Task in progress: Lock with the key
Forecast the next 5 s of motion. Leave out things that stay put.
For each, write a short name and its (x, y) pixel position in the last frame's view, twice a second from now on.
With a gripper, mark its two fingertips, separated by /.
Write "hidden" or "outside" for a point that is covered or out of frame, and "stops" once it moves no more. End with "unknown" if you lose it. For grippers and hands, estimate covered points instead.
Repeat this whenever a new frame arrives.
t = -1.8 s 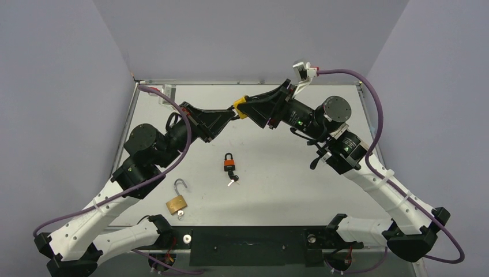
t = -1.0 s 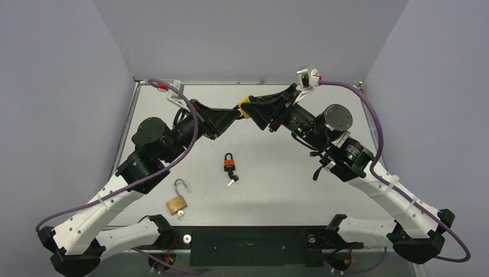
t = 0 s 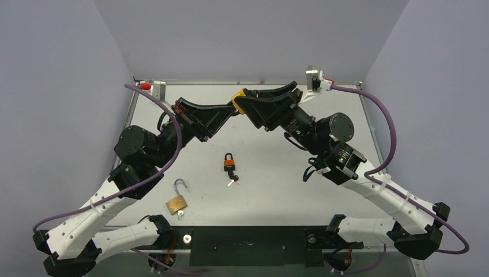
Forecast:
yellow padlock: (239, 103) (238, 99) (240, 94) (245, 86) (252, 78) (260, 73) (250, 89) (248, 116) (246, 124) (247, 131) (248, 135)
small silver keys on a ring: (254, 93) (254, 88) (257, 83) (264, 79) (271, 73) (280, 67) (266, 87) hidden (257, 128) (261, 136) (261, 138)
robot's left gripper: (239, 109)/(239, 109) (238, 103)/(239, 103) (239, 98)/(239, 98) (245, 90)/(245, 90) (252, 81)/(252, 81) (262, 75)/(262, 76) (246, 92)/(246, 92) (243, 120)/(244, 120) (240, 121)/(240, 121) (241, 128)/(241, 129) (242, 131)/(242, 132)
robot's right gripper: (231, 101)/(234, 98) (229, 97)/(232, 94) (228, 92)/(231, 89) (233, 85)/(236, 83) (238, 77)/(241, 75) (246, 71)/(248, 68) (238, 88)/(241, 86) (240, 124)/(248, 122) (257, 132)/(261, 130) (265, 143)/(266, 135) (258, 143)/(261, 138)

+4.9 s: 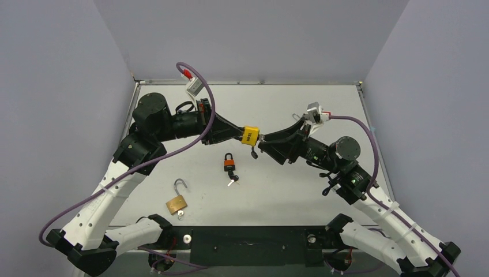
yellow padlock: (248, 135) (248, 135) (248, 135) (245, 130) (246, 126) (259, 127) (267, 134) (273, 140) (271, 140) stops
small silver keys on a ring: (261, 138) (261, 138) (261, 137) (264, 138) (273, 144) (281, 135) hidden hidden hidden hidden (278, 139)
robot's left gripper: (242, 131)/(242, 132) (242, 132)/(243, 132) (242, 131)/(243, 131) (240, 126)/(240, 126) (238, 121)/(238, 121) (258, 125)/(259, 125) (268, 134)/(268, 134) (269, 135)/(270, 135) (257, 136)/(267, 132) (242, 123)/(254, 120) (201, 129)/(214, 125)
robot's right gripper: (259, 144)/(262, 138) (256, 143)/(259, 138) (257, 141)/(257, 141) (267, 140)/(267, 140) (273, 146)/(273, 146) (281, 137)/(281, 137) (282, 141)/(282, 141) (282, 140)/(282, 140) (279, 136)/(279, 136) (273, 136)/(284, 138) (234, 155)/(250, 153)

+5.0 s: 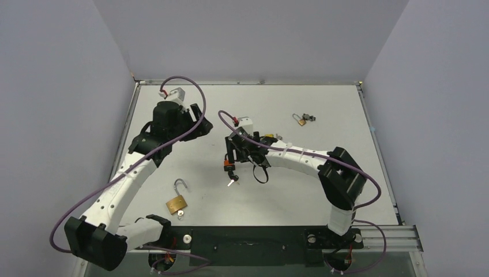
orange and black padlock: (229, 162) hidden hidden hidden (250, 157) (249, 166) (250, 171) (251, 172) (253, 166) (254, 151) (253, 128)
black-headed keys on a ring: (233, 178) (233, 178) (235, 178) (250, 166) hidden (268, 192) (268, 190) (269, 188) (266, 182) hidden (271, 120)
robot's left gripper: (198, 129)/(211, 125) (186, 134)/(199, 130) (187, 135)/(201, 131) (197, 138)/(210, 137) (221, 138)/(230, 142) (233, 145)/(235, 154) (240, 159)/(239, 169) (244, 166)/(243, 172) (246, 168)/(246, 168) (246, 153)/(246, 153) (244, 122)/(244, 122)
robot's right gripper: (232, 157)/(248, 154) (220, 166)/(236, 163) (225, 166)/(233, 164) (239, 158)/(248, 156) (248, 166)/(254, 160) (251, 180)/(253, 173) (251, 181)/(252, 173) (251, 182)/(252, 173) (252, 182)/(254, 173) (254, 156)/(265, 142) (250, 131)/(256, 117)

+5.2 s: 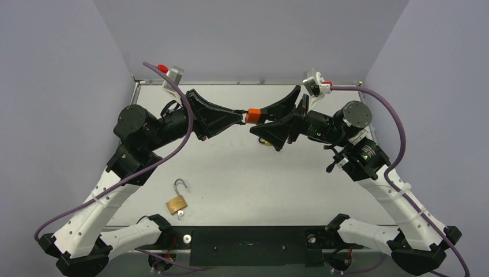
orange and black padlock: (252, 116) (252, 117) (251, 122) (251, 126) (251, 129) (251, 130) (250, 130) (249, 129) (250, 126) (253, 121) (255, 118)
robot's left gripper: (242, 115)/(242, 115) (242, 114)/(242, 114) (240, 115)/(241, 117) (235, 126)/(237, 130) (236, 128)/(237, 131) (237, 130)/(237, 130) (239, 131)/(239, 131) (240, 130)/(240, 130) (243, 128)/(243, 128) (251, 127)/(251, 127) (251, 123)/(251, 123)
robot's right gripper: (251, 128)/(254, 115) (253, 122)/(253, 116) (252, 122)/(253, 119) (254, 129)/(254, 125) (254, 131)/(254, 128) (254, 133)/(254, 129) (252, 133)/(252, 129) (248, 131)/(249, 127) (247, 128)/(248, 125) (248, 120)/(249, 117) (246, 117)/(247, 113)

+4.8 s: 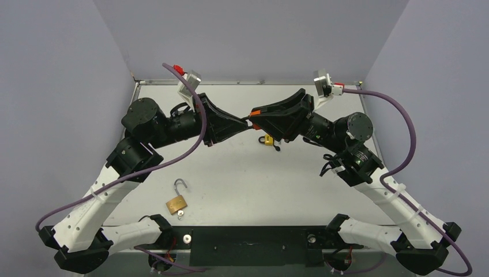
orange and black padlock: (254, 120) (256, 115) (254, 115) (246, 125) (244, 135) (245, 139) (245, 139) (240, 134) (231, 131) (231, 149) (234, 161)
black-headed keys on a ring: hidden hidden hidden (264, 129) (264, 144) (264, 148) (265, 150) (266, 147) (265, 144) (258, 152) (252, 162)
robot's left gripper: (252, 125)/(252, 125) (254, 118)/(254, 118) (248, 117)/(248, 117) (237, 126)/(237, 126) (234, 136)/(234, 136) (235, 139)/(235, 139) (234, 137)/(234, 137) (229, 130)/(229, 130) (222, 125)/(222, 125) (230, 148)/(230, 148) (233, 157)/(233, 157)
robot's right gripper: (247, 118)/(248, 115) (247, 112)/(248, 109) (244, 116)/(246, 110) (250, 139)/(254, 128) (263, 142)/(264, 130) (262, 141)/(262, 134) (256, 144)/(256, 144) (260, 141)/(260, 141) (264, 134)/(264, 134) (253, 149)/(253, 149) (246, 157)/(246, 157)

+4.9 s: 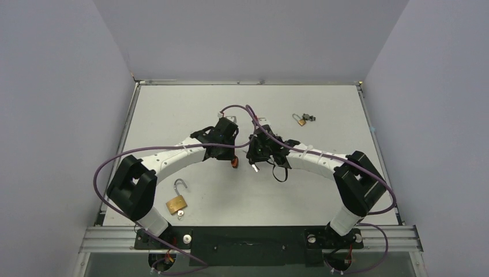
black-headed keys on a ring: (253, 161) (249, 162) (242, 162) stops
large brass padlock with key: (177, 199) (177, 199) (177, 199) (177, 199) (177, 199) (177, 199) (177, 199) (180, 196) (196, 174) (212, 150) (229, 127)
robot's left gripper: (233, 157)/(233, 157) (231, 157)/(232, 157) (227, 154)/(238, 155) (207, 144)/(219, 142) (175, 165)/(186, 158) (175, 182)/(184, 173) (184, 183)/(187, 178) (187, 179)/(187, 179) (186, 158)/(186, 157) (193, 132)/(193, 132) (227, 118)/(227, 118)
robot's right gripper: (247, 156)/(248, 156) (243, 156)/(243, 156) (238, 154)/(242, 154) (234, 152)/(245, 153) (241, 144)/(252, 145) (245, 141)/(256, 142) (245, 142)/(257, 143) (245, 142)/(256, 143) (246, 139)/(257, 140) (247, 133)/(258, 132) (263, 126)/(272, 121)

